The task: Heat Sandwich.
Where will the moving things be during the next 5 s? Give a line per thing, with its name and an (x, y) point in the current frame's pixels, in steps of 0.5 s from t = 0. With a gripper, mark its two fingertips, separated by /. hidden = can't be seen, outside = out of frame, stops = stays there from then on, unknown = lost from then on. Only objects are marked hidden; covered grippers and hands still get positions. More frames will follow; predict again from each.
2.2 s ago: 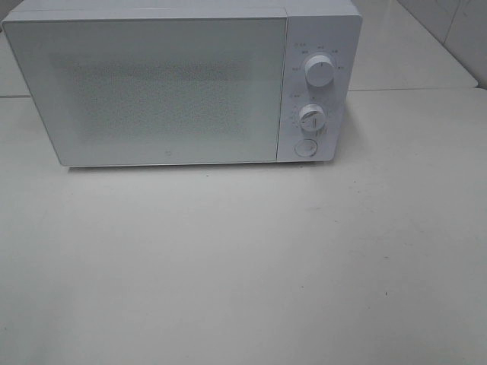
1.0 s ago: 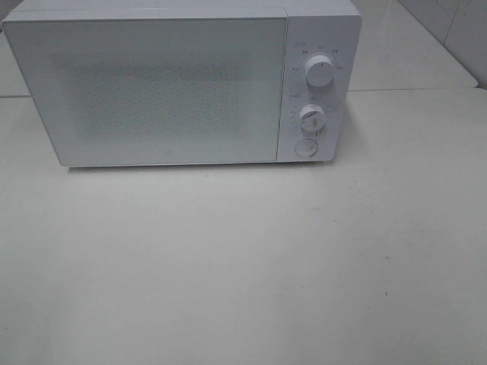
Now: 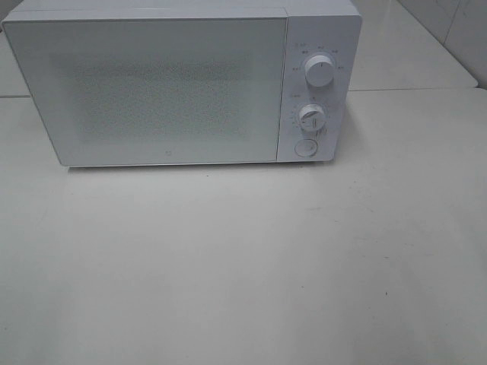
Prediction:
black robot gripper: outside outside (436, 70)/(441, 56) (401, 102)/(406, 89) (358, 142)/(363, 131) (334, 162)/(341, 151) (317, 175)/(325, 167) (329, 161)/(333, 165) (343, 172)/(345, 182) (333, 171)/(334, 180) (317, 164)/(319, 172)

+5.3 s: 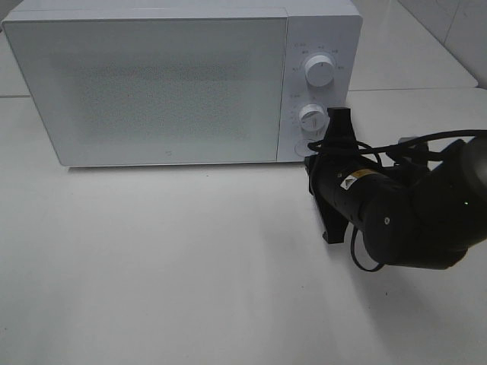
white microwave door: (154, 93) (154, 93) (154, 93) (154, 93) (154, 96) (143, 117) (102, 155) (81, 174) stops
black robot gripper: (308, 160)/(310, 167) (305, 151)/(307, 158) (303, 143)/(304, 149) (303, 145)/(304, 151) (303, 144)/(304, 150) (303, 143)/(304, 149) (303, 143)/(304, 149) (305, 143)/(305, 149) (313, 144)/(314, 151) (314, 152)/(316, 157) (307, 165)/(310, 168)

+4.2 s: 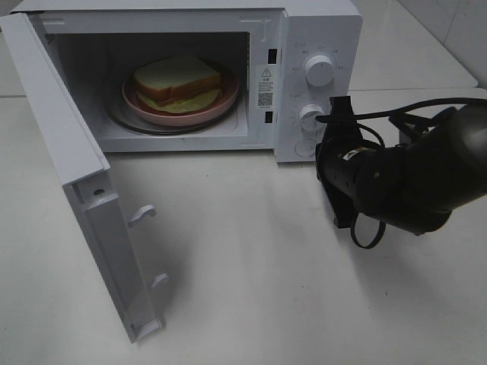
black robot gripper: (320, 147)/(320, 154) (311, 155)/(313, 160) (306, 178)/(309, 180) (304, 212)/(307, 210) (320, 247)/(321, 236) (343, 262)/(335, 215) (359, 268)/(342, 179) (345, 223)/(327, 136) (301, 180)/(287, 102) (262, 160)/(250, 87) (232, 150)/(222, 85)

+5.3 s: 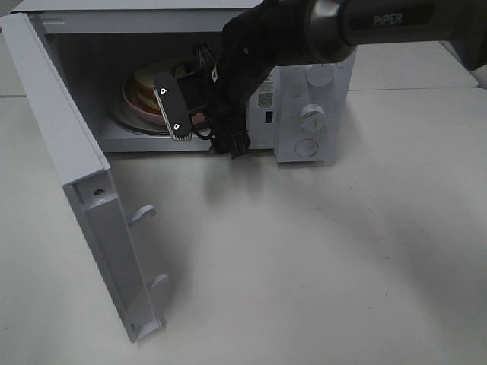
pink plate with sandwich: (180, 91) (180, 91) (182, 93) (184, 97) (184, 102) (184, 106) (181, 109) (185, 115) (213, 129) (245, 140) (278, 152)
black robot gripper: (213, 144)/(204, 85) (202, 134)/(197, 89) (198, 126)/(196, 104) (202, 125)/(201, 113) (208, 128)/(206, 117) (214, 132)/(211, 121) (220, 138)/(216, 127) (230, 148)/(226, 136) (261, 165)/(256, 152) (287, 184)/(293, 167) (314, 212)/(328, 193)

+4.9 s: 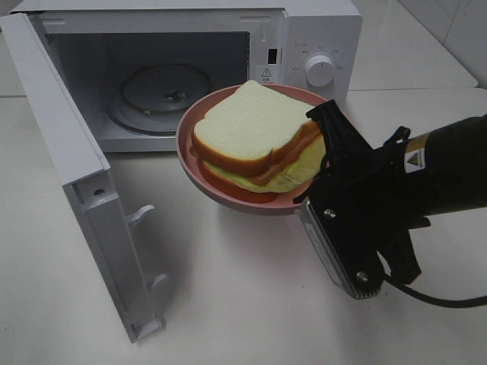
pink plate with sandwich: (265, 148) (313, 165) (372, 184) (432, 176) (476, 167) (485, 154) hidden hidden hidden hidden (485, 227)
black robot gripper: (298, 200)/(320, 181) (359, 244)/(350, 227) (410, 268)/(403, 250) (453, 257)/(449, 239) (482, 237)/(481, 221) (485, 205)/(485, 193) (483, 193)/(484, 183) (476, 196)/(479, 186) (469, 198)/(474, 189) (465, 209)/(472, 200) (463, 226)/(472, 218)

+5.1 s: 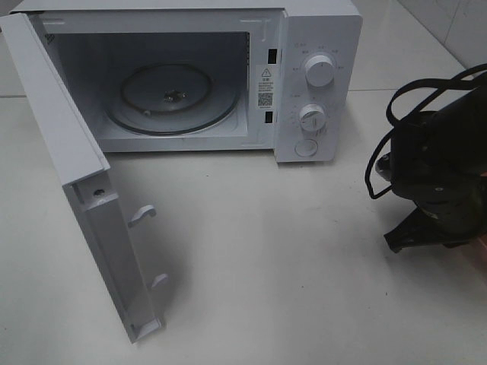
pink plate with sandwich: (485, 227) (485, 238) stops
black robot gripper: (463, 230)/(472, 221) (453, 244)/(466, 233) (440, 251)/(468, 230) (432, 242)/(470, 211) (445, 216)/(476, 188) (458, 204)/(484, 179) outside outside outside outside outside

